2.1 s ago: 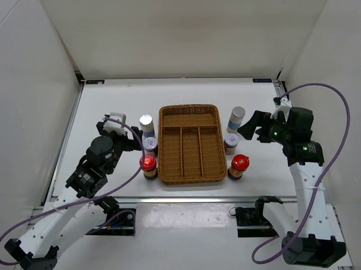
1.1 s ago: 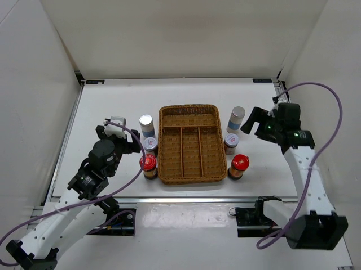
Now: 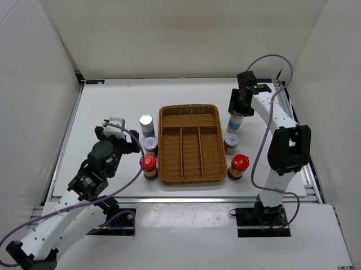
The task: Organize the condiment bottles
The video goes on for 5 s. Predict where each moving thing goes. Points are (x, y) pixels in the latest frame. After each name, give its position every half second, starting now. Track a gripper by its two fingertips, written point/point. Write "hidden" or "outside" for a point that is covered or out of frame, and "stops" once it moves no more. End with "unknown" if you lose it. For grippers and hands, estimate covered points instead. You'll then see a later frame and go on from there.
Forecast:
tall silver-capped shaker with blue label: (236, 120) (239, 104) (217, 134) (212, 139) stops
tall silver-capped shaker with blue label: (147, 127) (147, 127) (147, 127) (147, 127) (147, 127) (147, 127) (147, 127) (147, 127) (148, 126) (170, 124) (194, 136)
robot's left gripper: (116, 130)/(138, 132) (115, 130)/(137, 132) (115, 130)/(136, 132) (115, 130)/(136, 132) (115, 130)/(137, 133) (114, 131)/(136, 133) (127, 119)/(147, 119) (135, 125)/(153, 124) (139, 123)/(152, 121) (148, 112)/(161, 112) (189, 132)/(201, 138)
robot's right gripper: (232, 113)/(244, 115) (233, 99)/(247, 99) (213, 129)/(225, 126) (207, 133)/(222, 131) (214, 123)/(236, 120) (180, 118)/(197, 111) (176, 120)/(194, 112) (223, 126)/(244, 116) (234, 134)/(256, 124) (243, 136)/(266, 128) (244, 136)/(268, 128)

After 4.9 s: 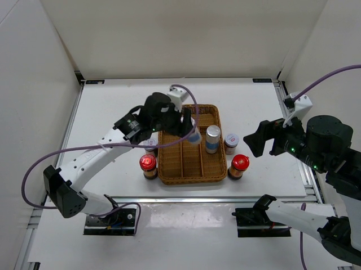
tall silver-capped shaker with blue label: (191, 131) (209, 153) (213, 156) stops
robot's left gripper: (181, 124)/(194, 129) (201, 145)/(212, 152) (207, 149)/(218, 156) (204, 135)/(222, 144) (138, 121)/(158, 119) (141, 141)/(159, 139) (144, 149)/(156, 148) (147, 122)/(152, 122) (142, 126)/(159, 125) (139, 138)/(156, 136) (142, 137)/(154, 136)
robot's right gripper: (244, 137)/(267, 129) (245, 136)/(269, 128) (248, 139)/(272, 132) (248, 141)/(271, 135) (245, 142)/(268, 136) (244, 143)/(267, 137) (245, 143)/(268, 137) (244, 143)/(267, 137) (246, 143)/(270, 137) stops

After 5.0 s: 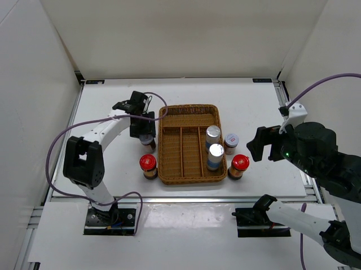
small white-lidded jar: (148, 143) (181, 122) (188, 140) (191, 145) (191, 145) (191, 145) (191, 145) (191, 145) (191, 145) hidden hidden
small white-lidded jar: (231, 144) (231, 144) (231, 144) (231, 144) (231, 144) (231, 144) (231, 144) (238, 137) (212, 136) (199, 155) (192, 163)
robot's left gripper: (142, 137)/(154, 136) (174, 113)/(187, 114) (183, 134)/(195, 135) (184, 130)/(201, 132) (128, 115)/(149, 116) (117, 131)/(138, 131) (118, 128)/(138, 127) stops
robot's right gripper: (247, 143)/(272, 138) (246, 143)/(270, 137) (250, 145)/(274, 139) (242, 142)/(267, 141) (233, 126)/(255, 129) (223, 132)/(242, 137) (223, 138)/(238, 142) (231, 137)/(244, 139) (216, 125)/(231, 122) (191, 157)/(203, 151) (184, 163)/(196, 158)

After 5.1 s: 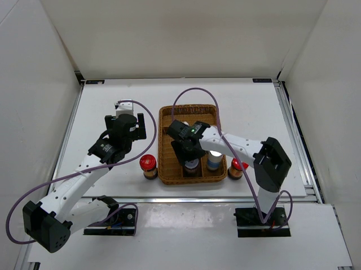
red-lidded sauce jar: (149, 167) (149, 167) (149, 167) (149, 167) (150, 160) (155, 142) (165, 134) (168, 139) stops
robot's left gripper: (119, 128)/(140, 127) (127, 129)/(147, 130) (141, 138)/(160, 141) (139, 154)/(158, 155) (140, 160)/(155, 160) (147, 125)/(163, 125) (159, 123)/(174, 124) (161, 130)/(176, 131) (161, 127)/(179, 128) (129, 109)/(149, 108) (117, 132)/(137, 130)
robot's right gripper: (184, 164)/(196, 158) (187, 141)/(209, 134) (229, 144)/(254, 141) (230, 144)/(256, 142) (231, 143)/(256, 141) (236, 144)/(262, 142) (239, 145)/(265, 145) (230, 152)/(254, 155) (231, 160)/(255, 165) (231, 161)/(253, 167) (232, 158)/(246, 164)

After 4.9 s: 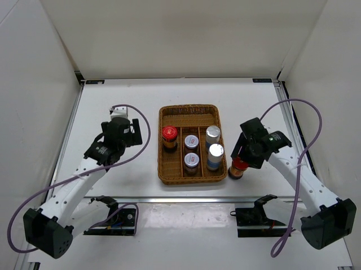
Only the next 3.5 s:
red-lidded sauce jar: (238, 167) (241, 165) (243, 154) (218, 150) (179, 153) (173, 159) stops
robot's left gripper: (117, 136)/(137, 134) (118, 129)/(138, 127) stops
robot's right gripper: (234, 158)/(248, 165) (235, 157)/(250, 163) (243, 143)/(259, 149) (214, 143)/(230, 143) (174, 145)/(188, 141) (165, 152)/(179, 148) (162, 157)/(180, 152) (184, 134)/(207, 128)

